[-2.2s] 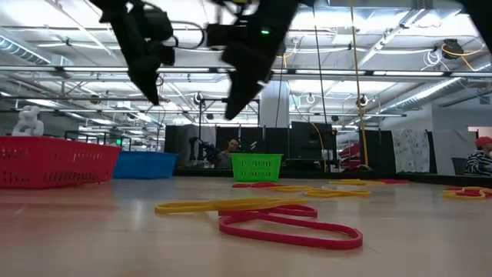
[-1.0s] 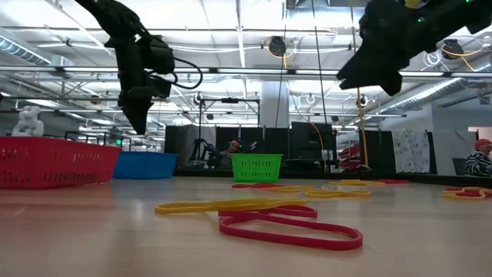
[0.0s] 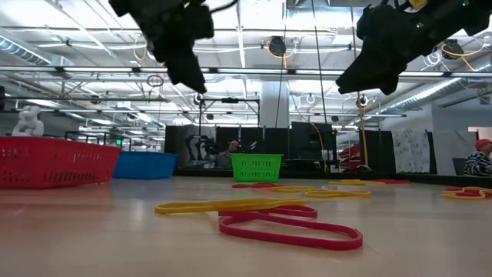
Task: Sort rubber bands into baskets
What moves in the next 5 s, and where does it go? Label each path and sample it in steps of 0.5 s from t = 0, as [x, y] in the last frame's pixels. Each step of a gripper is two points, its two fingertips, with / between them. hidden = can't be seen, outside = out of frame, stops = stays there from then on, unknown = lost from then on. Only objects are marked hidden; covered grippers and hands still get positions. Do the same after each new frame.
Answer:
red rubber band: [268, 212] [268, 212] [268, 212] [268, 212] [269, 212] [294, 176] [338, 45] [194, 59] [162, 110] [147, 146] hidden
red rubber band: [291, 232] [291, 232] [291, 232] [291, 230] [291, 228] [300, 217] [327, 165] hidden hidden hidden hidden
robot's left gripper: [203, 91]/[201, 82] [251, 78]/[239, 59] [295, 135]/[279, 121] [312, 190]/[298, 187] [288, 213]/[279, 215] [316, 156]/[316, 156] outside [203, 35]/[203, 35] [159, 91]/[159, 91] [146, 133]/[146, 133] [146, 140]/[148, 141]
robot's right gripper: [336, 85]/[338, 92] [336, 85]/[338, 92] [330, 76]/[332, 83] [330, 75]/[331, 82] [330, 75]/[331, 82] [330, 75]/[331, 82] [333, 76]/[333, 83] [344, 86]/[344, 95] [346, 89]/[347, 98] stops

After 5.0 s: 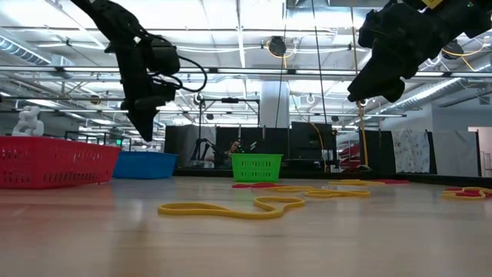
red rubber band: hidden hidden hidden hidden hidden hidden hidden hidden [371, 56] [246, 40] [268, 45]
robot's left gripper: [146, 140]/[148, 141] [169, 108]/[171, 105] [211, 28]/[210, 20] [209, 23]/[206, 16] [203, 25]/[199, 18] [201, 21]/[196, 13] [199, 27]/[194, 20] [205, 28]/[199, 20] outside outside outside
robot's right gripper: [348, 92]/[348, 100] [347, 92]/[348, 100] [397, 67]/[397, 87] [486, 1]/outside outside outside outside outside outside outside outside

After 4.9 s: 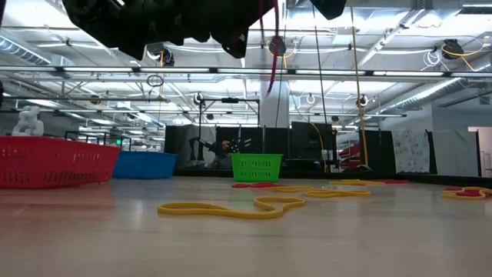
red rubber band: [270, 45] [259, 45] [230, 71] [197, 104] [164, 137] hidden hidden hidden hidden hidden hidden
robot's left gripper: outside outside [237, 44]/[237, 44] [168, 87]/[168, 87] [158, 122]/[158, 122] [146, 136]/[148, 137] [141, 122]/[144, 123] [141, 124]/[144, 123] [166, 105]/[168, 102] [187, 81]/[188, 77] [197, 79]/[198, 74]
robot's right gripper: outside outside [296, 23]/[296, 35] [290, 52]/[292, 55] [305, 82]/[305, 81] [308, 94]/[308, 92] [305, 92]/[305, 90] [324, 108]/[324, 109] [364, 127]/[369, 127] [391, 171]/[393, 169] [405, 187]/[402, 185]

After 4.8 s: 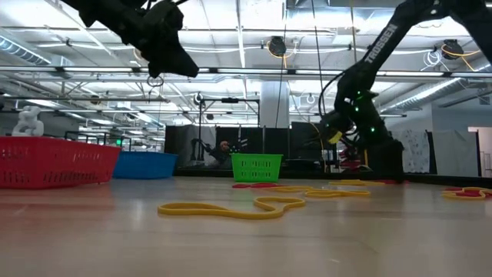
red rubber band: [391, 182] [387, 180] [368, 141] [330, 107] [315, 106] [305, 114] [301, 115] [301, 115] [274, 115] [206, 114] hidden
robot's left gripper: [196, 76]/[197, 71] [197, 79]/[198, 75] [204, 62]/[203, 56] [259, 56]/[259, 49] [288, 42]/[283, 46] [296, 61]/[301, 55] [296, 65]/[298, 63] [296, 65]/[297, 65] [287, 72]/[287, 72] [206, 82]/[206, 82] [163, 96]/[163, 96]
robot's right gripper: [404, 184]/[402, 183] [396, 181]/[396, 181] [370, 137]/[370, 137] [329, 99]/[329, 99] [317, 87]/[317, 87] [309, 98]/[309, 98] [300, 88]/[300, 88] [299, 86]/[299, 86] [298, 86]/[297, 89] [299, 96]/[297, 103] [300, 97]/[298, 103]

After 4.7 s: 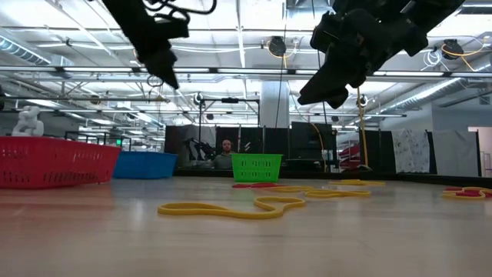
red rubber band: [467, 192] [467, 192] [467, 192] [467, 192] [467, 192] [466, 191] [447, 185] [356, 149] [276, 92] [281, 66] [277, 75]
yellow rubber band: [469, 193] [469, 193] [469, 193] [469, 193] [469, 193] [469, 193] [464, 193] [443, 194] [434, 193] stops
robot's left gripper: [178, 87]/[178, 87] [157, 107]/[157, 107] [149, 130]/[151, 131] [165, 127]/[169, 126] [191, 112]/[192, 108] [191, 113]/[192, 109] [190, 113]/[192, 109] [210, 105]/[209, 97] [270, 67]/[266, 53] [293, 81]/[290, 67] [292, 76]/[292, 76]
robot's right gripper: [300, 96]/[298, 103] [301, 98]/[299, 105] [348, 139]/[345, 144] [461, 172]/[460, 172] [463, 178]/[465, 174] [460, 201]/[462, 199] [419, 176]/[419, 176] [333, 121]/[333, 121] [285, 52]/[285, 52] [283, 41]/[283, 41] [283, 42]/[283, 42]

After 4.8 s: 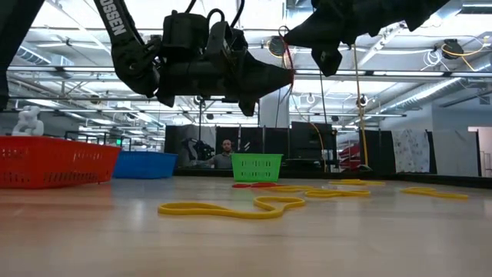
red rubber band: [287, 68] [263, 87] [239, 106] [205, 119] [156, 125] [148, 144] hidden hidden hidden hidden hidden
robot's left gripper: [292, 77]/[292, 73] [292, 76]/[292, 76] [275, 77]/[275, 77] [195, 83]/[195, 83] [152, 104]/[152, 104] [147, 132]/[147, 132] [139, 139]/[141, 142] [213, 97]/[212, 91] [261, 132]/[262, 129] [262, 174]/[265, 175] [255, 190]/[257, 190]
robot's right gripper: [283, 41]/[283, 41] [283, 43]/[283, 43] [304, 65]/[302, 73] [312, 74]/[310, 84] stops

